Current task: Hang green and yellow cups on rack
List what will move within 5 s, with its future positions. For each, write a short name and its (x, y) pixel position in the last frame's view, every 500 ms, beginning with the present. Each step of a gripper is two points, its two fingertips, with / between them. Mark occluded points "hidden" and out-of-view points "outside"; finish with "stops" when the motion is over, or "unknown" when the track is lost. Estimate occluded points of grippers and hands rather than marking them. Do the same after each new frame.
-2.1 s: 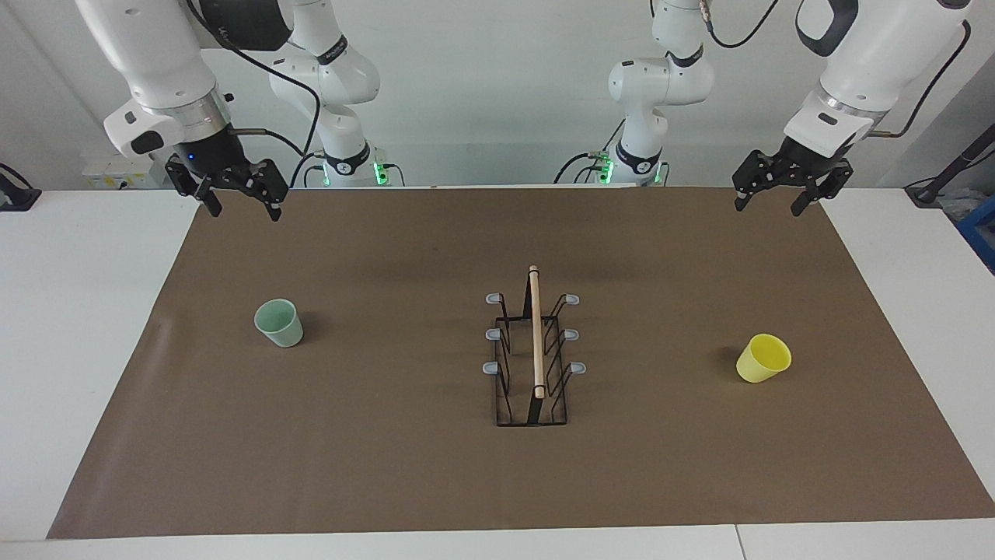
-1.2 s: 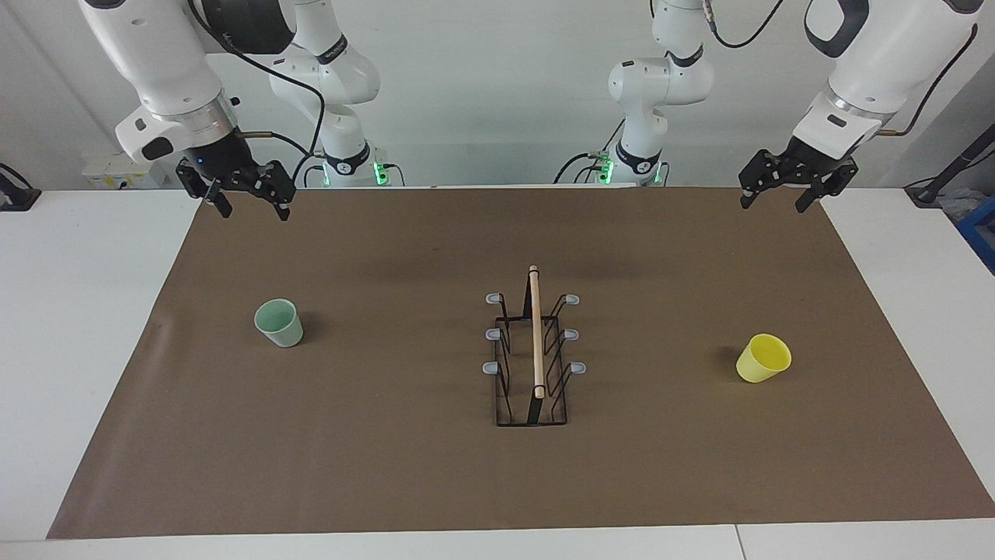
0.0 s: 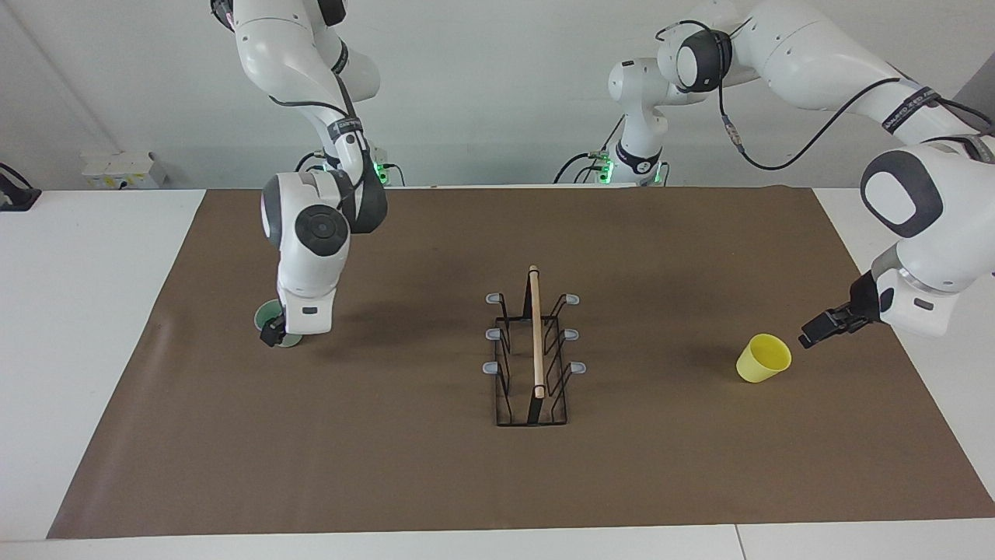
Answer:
green cup: (278, 322) (278, 322) (278, 322) (278, 322) (274, 322) (284, 314) (315, 300) (363, 284) (400, 275) (421, 266) (433, 255)
yellow cup: (763, 358) (763, 358) (763, 358) (763, 358) (763, 358) (763, 358) (765, 358) (768, 358) (779, 346) (767, 317) (722, 294)
robot's left gripper: (807, 343)/(847, 328) (795, 384)/(808, 350) (810, 406)/(803, 366) (809, 409)/(793, 368) (795, 395)/(771, 356) (772, 380)/(743, 345) (767, 388)/(733, 355) (754, 389)/(731, 367) (786, 379)/(760, 358) (782, 350)/(763, 330) (729, 324)/(729, 305)
robot's right gripper: (277, 340)/(310, 309) (296, 345)/(306, 310) (293, 348)/(295, 313) (281, 350)/(281, 316) (277, 346)/(279, 323) (279, 339)/(290, 316) (309, 318)/(331, 297) (356, 303)/(384, 281) (395, 297)/(421, 270) (423, 294)/(449, 263) (423, 276)/(451, 245)

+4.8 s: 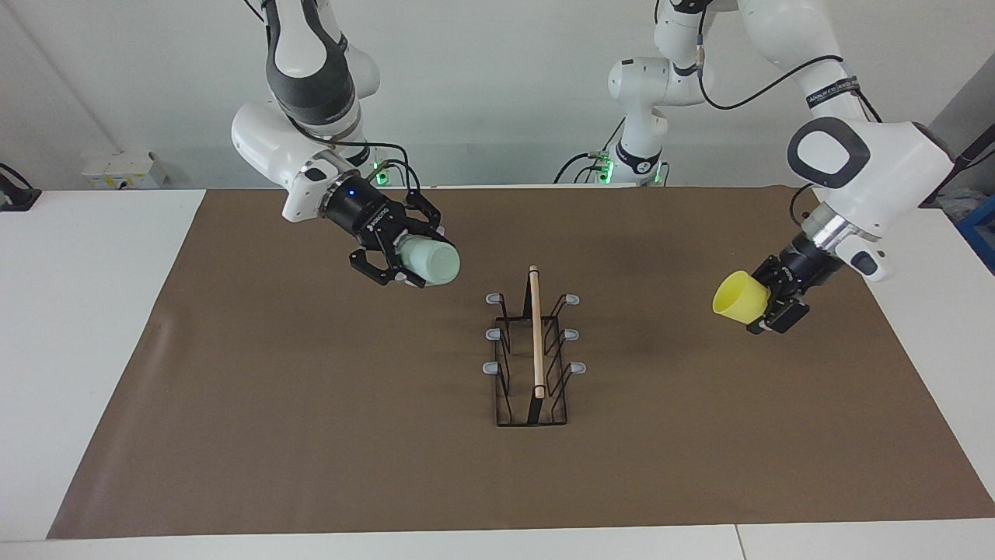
green cup: (428, 258) (442, 250) (462, 242) (486, 234) (491, 254) (491, 267) (492, 278) (495, 288) (495, 294) (497, 307) (497, 313)
yellow cup: (743, 297) (689, 290) (642, 288) (609, 291) (592, 288) (583, 286) (577, 294) (567, 308) stops
robot's left gripper: (751, 333)/(744, 313) (692, 317)/(701, 298) (641, 321)/(655, 304) (616, 319)/(634, 304) (593, 313)/(613, 300) (586, 311)/(607, 299) (579, 318)/(598, 305) (573, 316)/(604, 296) (572, 309)/(607, 288) (585, 303)/(629, 286) (611, 287)/(660, 282)
robot's right gripper: (425, 284)/(452, 252) (436, 268)/(464, 237) (460, 261)/(485, 230) (489, 250)/(506, 217) (496, 267)/(509, 234) (493, 281)/(508, 250) (495, 295)/(511, 266) (498, 301)/(514, 272) (497, 308)/(514, 279) (488, 317)/(512, 277) (483, 316)/(508, 276)

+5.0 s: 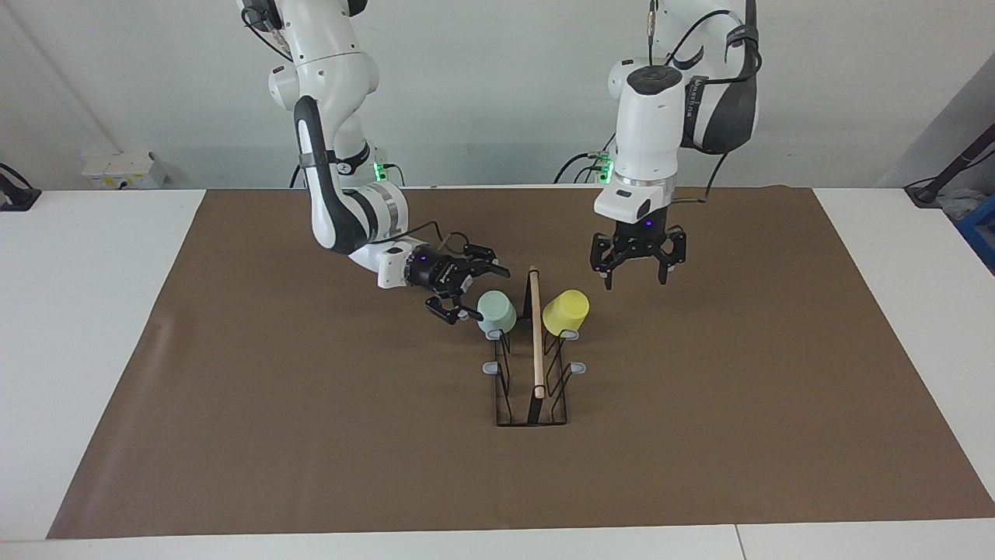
robot's left gripper: (611, 287)/(661, 282) (673, 261)/(723, 265) (723, 241)/(776, 246) (752, 219)/(808, 226) (762, 212)/(817, 219) (757, 203)/(809, 204) stops
robot's right gripper: (483, 316)/(508, 276) (419, 321)/(450, 285) (338, 333)/(368, 302) (282, 344)/(306, 310) (258, 347)/(290, 311) (266, 342)/(312, 314) (284, 317)/(337, 297) (229, 263)/(293, 252) (208, 218)/(271, 217) (213, 213)/(270, 213) (239, 214)/(294, 213)

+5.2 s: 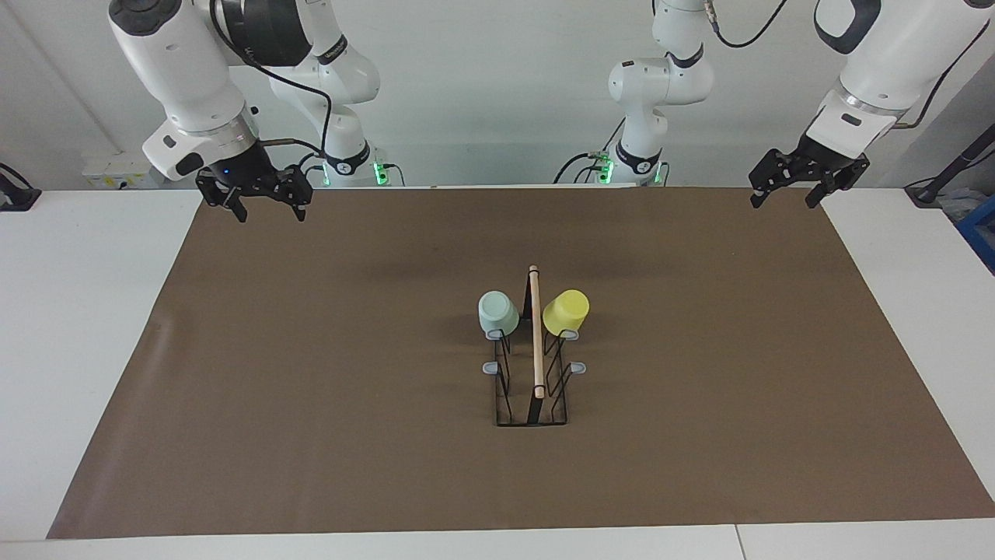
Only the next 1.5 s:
robot's right gripper: (245, 217)/(299, 217) (225, 208)/(279, 210) (216, 204)/(271, 207) (215, 203)/(270, 206)

